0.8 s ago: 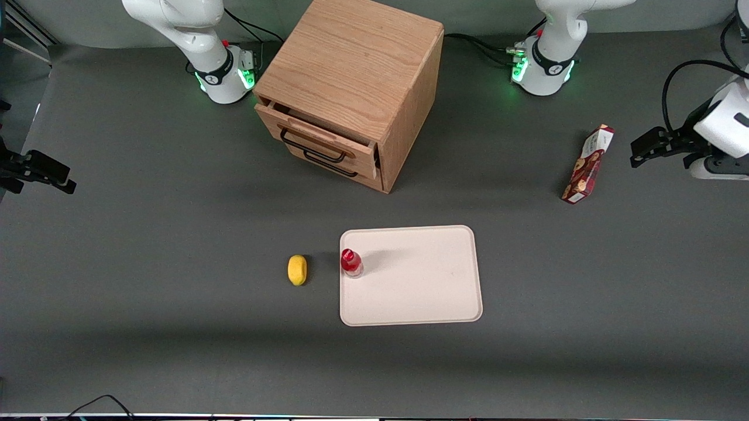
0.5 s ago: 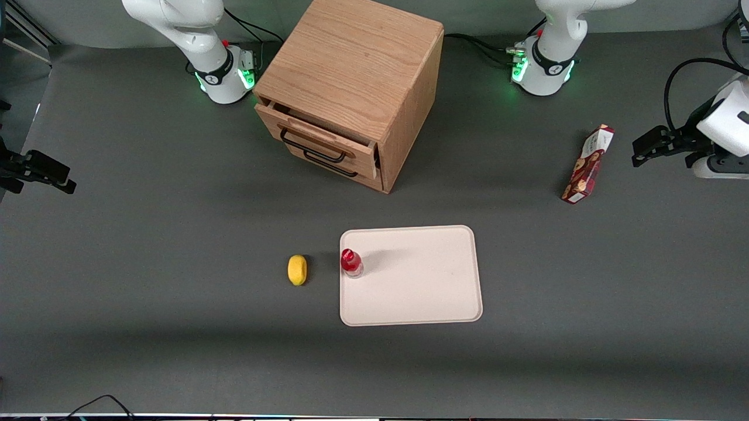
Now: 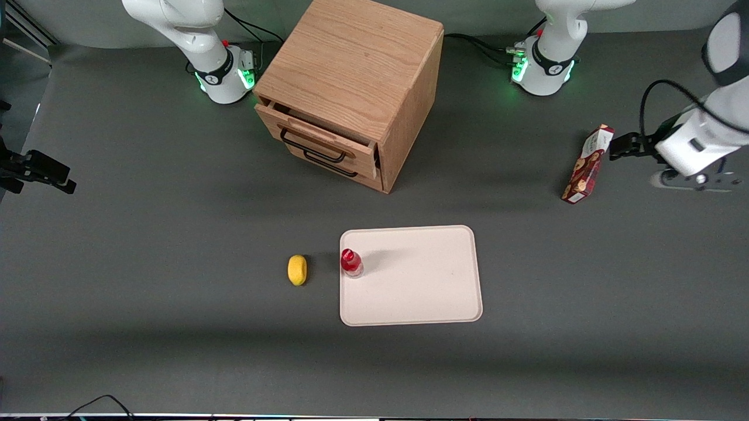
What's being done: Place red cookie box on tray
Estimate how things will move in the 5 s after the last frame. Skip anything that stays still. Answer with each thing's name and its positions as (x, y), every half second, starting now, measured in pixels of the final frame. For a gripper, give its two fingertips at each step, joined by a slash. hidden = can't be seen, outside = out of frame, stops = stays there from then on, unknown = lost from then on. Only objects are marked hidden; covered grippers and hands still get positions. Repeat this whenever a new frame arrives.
red cookie box: (588, 165) (588, 165) (588, 165) (588, 165) (594, 168) (606, 180) (587, 207) (527, 245) (469, 282) stops
gripper: (613, 156)/(656, 159) (588, 164)/(622, 172) (580, 160)/(610, 169) (580, 161)/(603, 167) (592, 165)/(593, 165) (618, 177)/(620, 178) (583, 217)/(585, 217) (498, 266)/(499, 266) (469, 281)/(470, 281) (462, 279)/(469, 279) (489, 286)/(524, 280)

